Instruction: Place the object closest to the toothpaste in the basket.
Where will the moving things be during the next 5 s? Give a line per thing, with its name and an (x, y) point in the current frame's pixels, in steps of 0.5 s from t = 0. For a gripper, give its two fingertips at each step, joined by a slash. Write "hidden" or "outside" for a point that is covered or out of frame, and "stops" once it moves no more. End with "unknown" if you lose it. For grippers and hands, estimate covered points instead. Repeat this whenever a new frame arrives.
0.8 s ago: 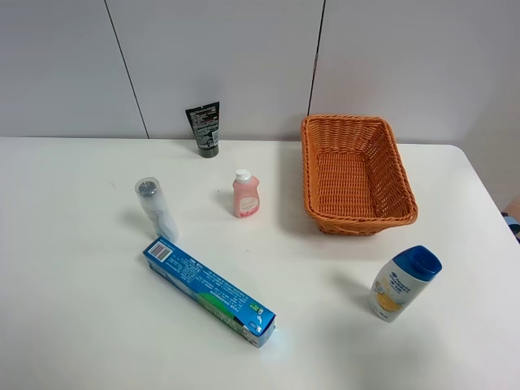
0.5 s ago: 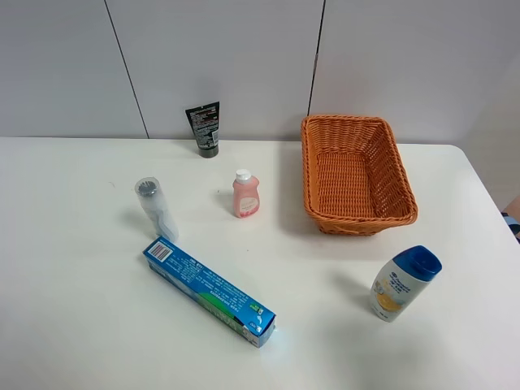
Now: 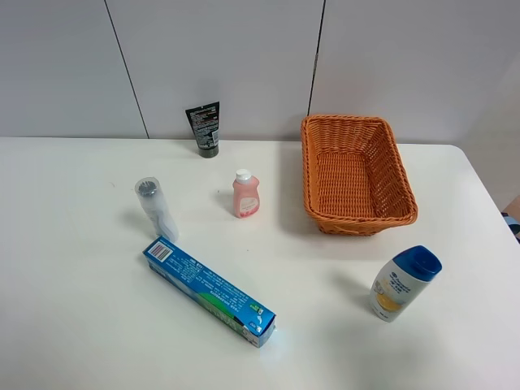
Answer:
white bottle with clear cap: (157, 210) (157, 210) (157, 210) (157, 210) (157, 210) (158, 210) (176, 147) (220, 74) (304, 115) (334, 164) (333, 179)
black robot gripper: outside (52, 170)/(50, 160) (104, 195)/(103, 187) (162, 216)/(147, 204) (179, 210)/(151, 195) (188, 206)/(175, 199) (205, 150)/(197, 133) (251, 84)/(247, 58) (337, 135)/(334, 105) (364, 180)/(360, 153) (385, 117)/(340, 101)

